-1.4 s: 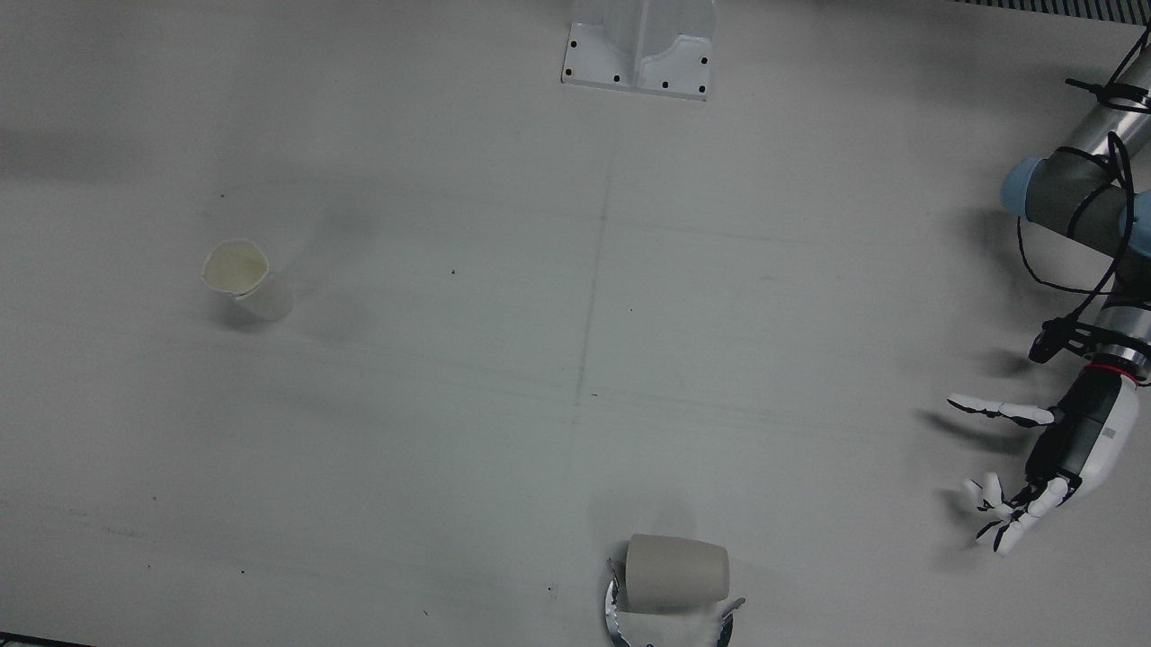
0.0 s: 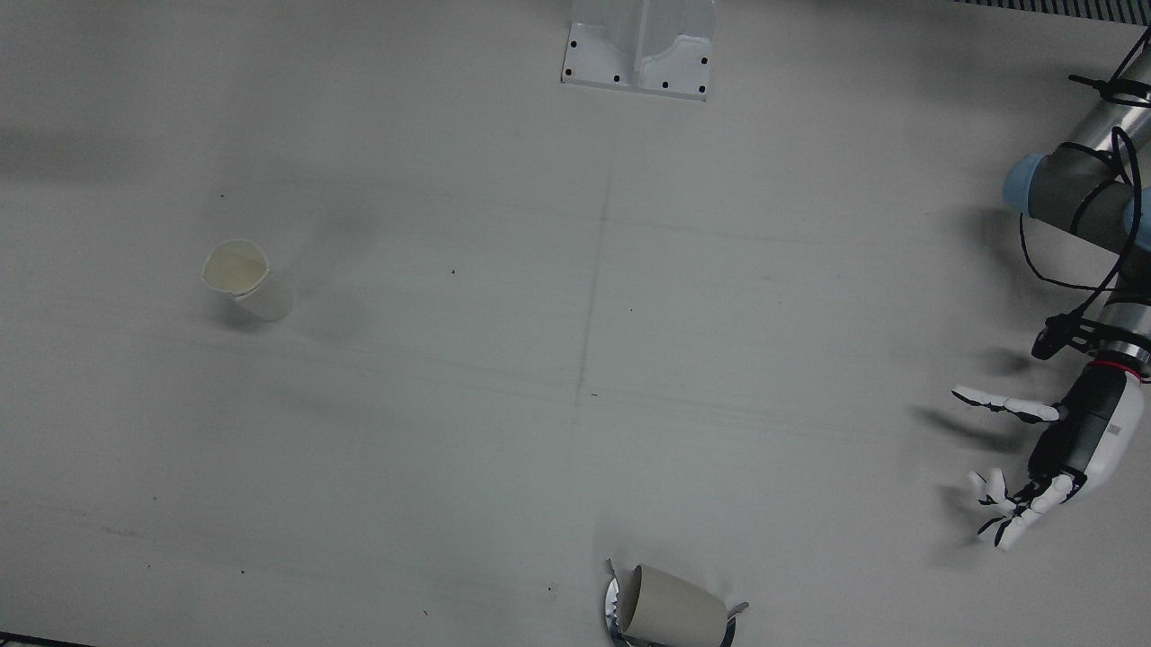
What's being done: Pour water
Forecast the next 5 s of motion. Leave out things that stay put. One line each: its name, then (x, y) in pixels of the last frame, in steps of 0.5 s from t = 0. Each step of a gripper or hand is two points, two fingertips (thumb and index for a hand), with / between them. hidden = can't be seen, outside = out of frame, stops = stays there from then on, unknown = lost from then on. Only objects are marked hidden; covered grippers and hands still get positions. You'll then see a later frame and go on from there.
beige cup: (674, 609) (681, 587) (687, 564) (710, 553) (754, 555) (829, 520) (903, 485) (975, 451) stops
grabber claw: (610, 563)/(746, 604) (612, 541)/(741, 573) (614, 519)/(736, 542) (647, 528)/(740, 528) (719, 572)/(759, 533) (813, 549)/(862, 526) (907, 526)/(965, 519) (993, 504)/(1061, 514) (859, 533)/(947, 554) (724, 563)/(833, 595) (592, 591)/(721, 634)
right robot hand: (953, 390)/(995, 473) (957, 358)/(1021, 494) (962, 325)/(1047, 515) (978, 310)/(1089, 535) (1007, 315)/(1149, 552) (1007, 318)/(1137, 548) (1007, 322)/(1126, 544) (1007, 326)/(1115, 541) (1000, 335)/(1099, 540) (994, 343)/(1083, 539) (987, 353)/(1067, 538)

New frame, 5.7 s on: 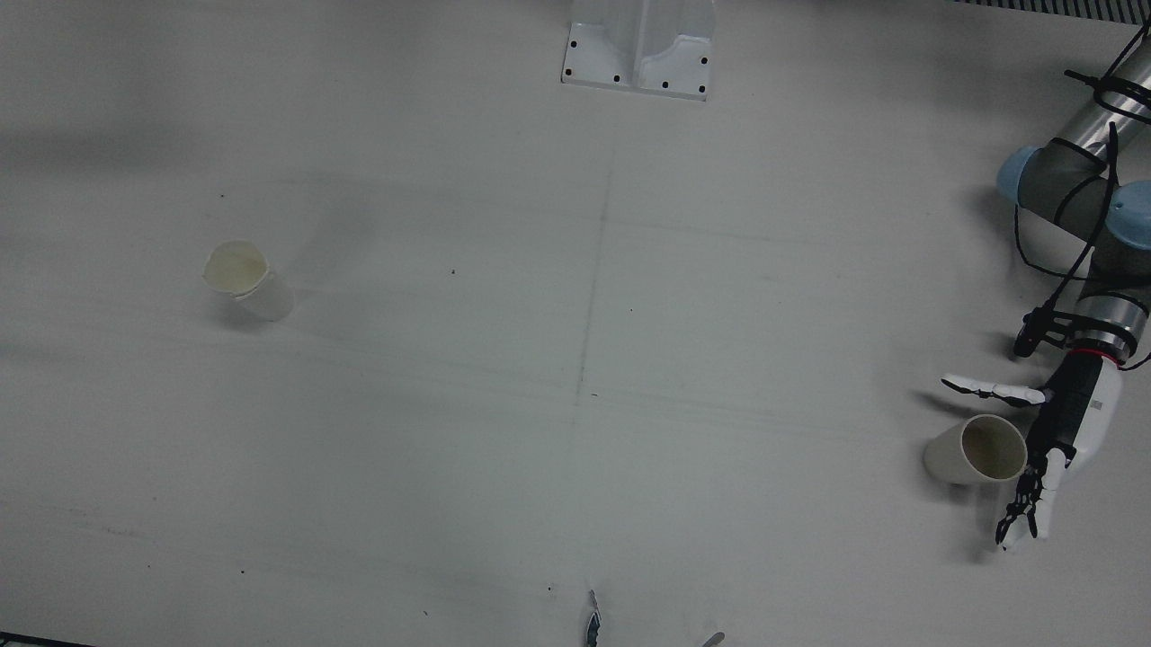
beige cup: (975, 451) (973, 451) (973, 451) (973, 450) (977, 448) (986, 445) (1001, 439) (1044, 425) (1087, 411) (1125, 397) (1138, 388)
left robot hand: outside outside outside outside outside outside outside outside outside (106, 196)/(3, 343) (158, 206)/(21, 352)
right robot hand: (942, 379)/(1005, 548) (935, 388)/(994, 540) (931, 390)/(976, 522) (929, 386)/(955, 497) (931, 391)/(949, 482) (936, 402)/(958, 475) (950, 409)/(976, 467) (1000, 399)/(1027, 456) (1049, 388)/(1078, 446) (1095, 377)/(1123, 435) (1123, 368)/(1140, 428)

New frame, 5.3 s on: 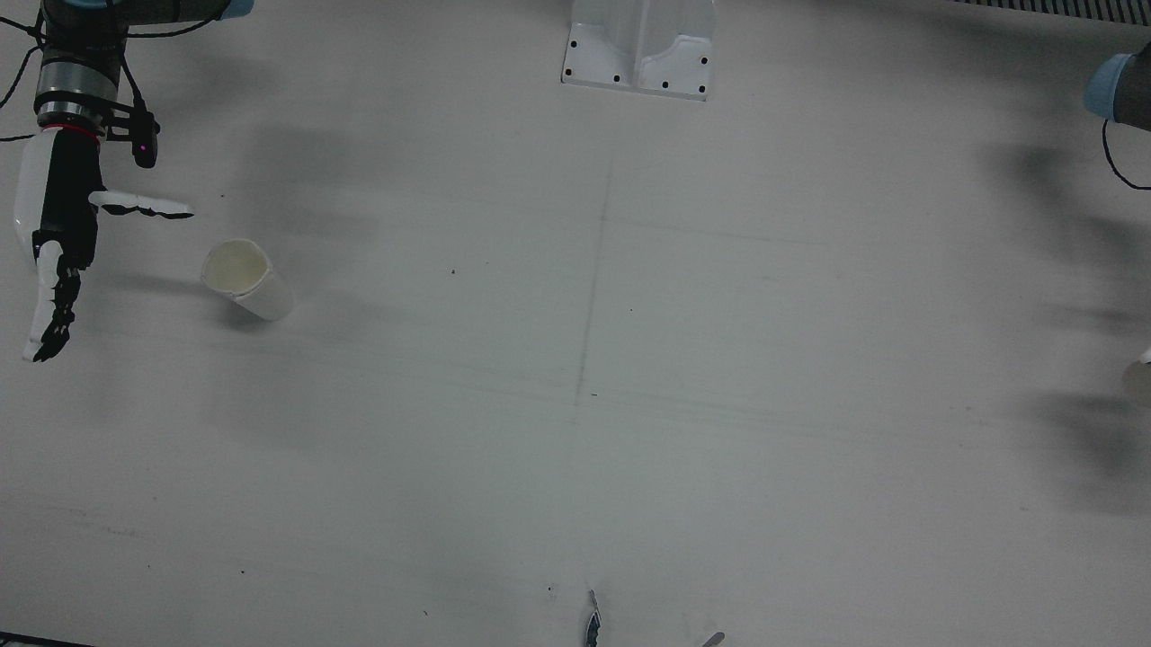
beige cup: (1147, 381) (1147, 381) (1147, 381) (1149, 379) (1149, 378) (1149, 378) (1149, 379) (1146, 377) (1126, 372) (990, 368) (855, 364)
white stacked paper cups: (248, 280) (248, 280) (248, 280) (248, 280) (249, 278) (251, 273) (253, 268) (240, 263) (213, 256) (182, 248) (152, 241)
left robot hand: (192, 212)/(32, 358) (226, 217)/(86, 355) (260, 222)/(139, 352) (283, 229)/(171, 355) (293, 238)/(200, 344) (292, 249)/(229, 320) (292, 260)/(257, 296) (280, 266)/(258, 279) (258, 265)/(231, 269) (237, 261)/(201, 259) (215, 256)/(172, 250)
right robot hand: (1142, 361)/(1149, 422) (1142, 361)/(1149, 422) (1142, 361)/(1149, 422) (1146, 360)/(1149, 421) (1147, 360)/(1149, 421) (1147, 360)/(1149, 421) (1147, 361)/(1149, 421) (1137, 358)/(1148, 415) (1103, 351)/(1127, 405) (956, 339)/(972, 395) (810, 328)/(817, 385)

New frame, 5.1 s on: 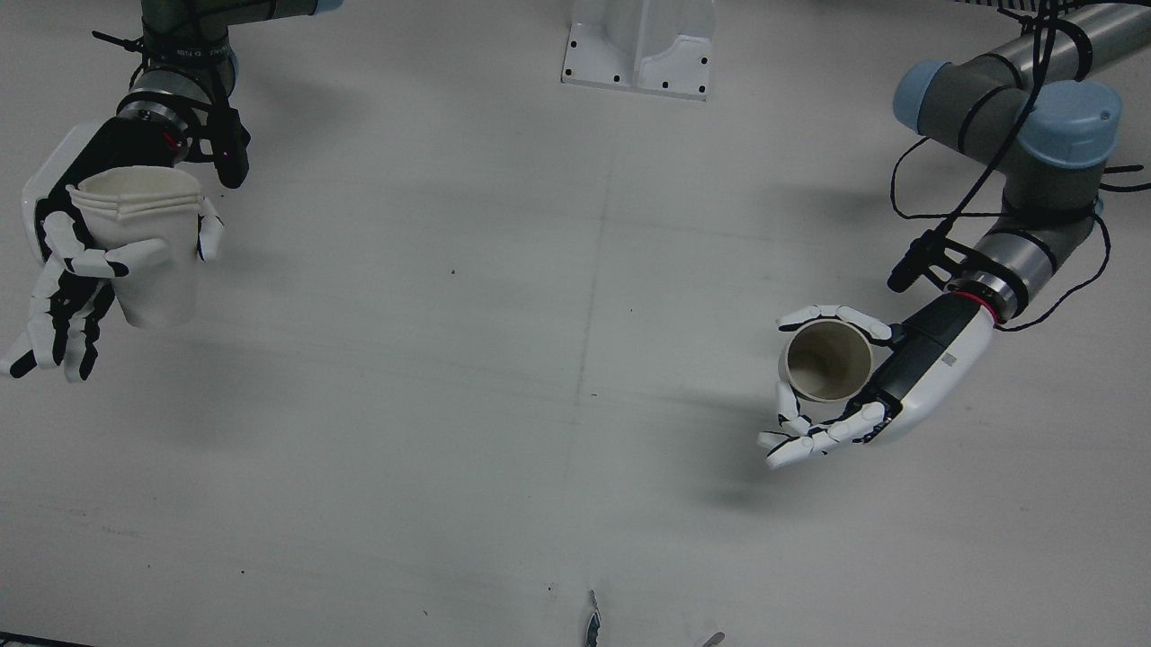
beige cup: (825, 363) (683, 301) (599, 246) (526, 191) (495, 173) (531, 205) (617, 270) (702, 336) (854, 405) (1132, 481) hidden
white stacked paper cups: (146, 239) (139, 239) (241, 205) (362, 164) (419, 100) (400, 49) (353, 62) (306, 74) (237, 97) (123, 138) (79, 148)
left robot hand: (210, 255)/(165, 248) (203, 258)/(158, 248) (297, 231)/(263, 214) (411, 199)/(390, 173) (462, 139)/(448, 99) (441, 90)/(428, 42) (398, 106)/(384, 68) (354, 122)/(340, 94) (293, 142)/(270, 129) (196, 168)/(149, 181) (152, 176)/(93, 196)
right robot hand: (779, 325)/(784, 383) (652, 262)/(641, 318) (579, 206)/(552, 263) (516, 152)/(473, 210) (491, 135)/(442, 193) (525, 170)/(481, 226) (599, 233)/(570, 290) (674, 296)/(659, 355) (822, 369)/(823, 431) (1112, 462)/(1134, 528) outside

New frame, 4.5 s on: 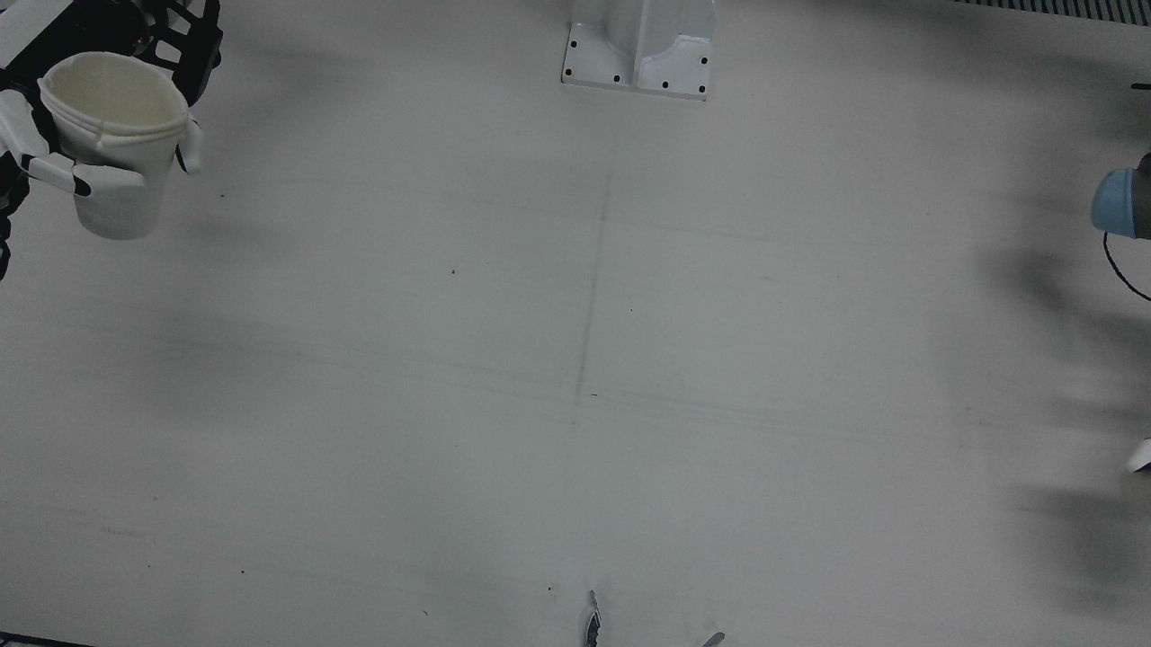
white stacked paper cups: (117, 140) (77, 148) (43, 154) (38, 154) (34, 153) (32, 153) (35, 154) (38, 155) (39, 156) (34, 278) (28, 418)
left robot hand: (191, 169)/(142, 183) (150, 177)/(91, 197) (115, 183)/(46, 209) (111, 182)/(37, 209) (107, 181)/(29, 210) (106, 180)/(26, 211) (111, 181)/(33, 213) (116, 182)/(38, 214) (118, 182)/(39, 214) (141, 222)/(64, 270) (167, 269)/(93, 335)

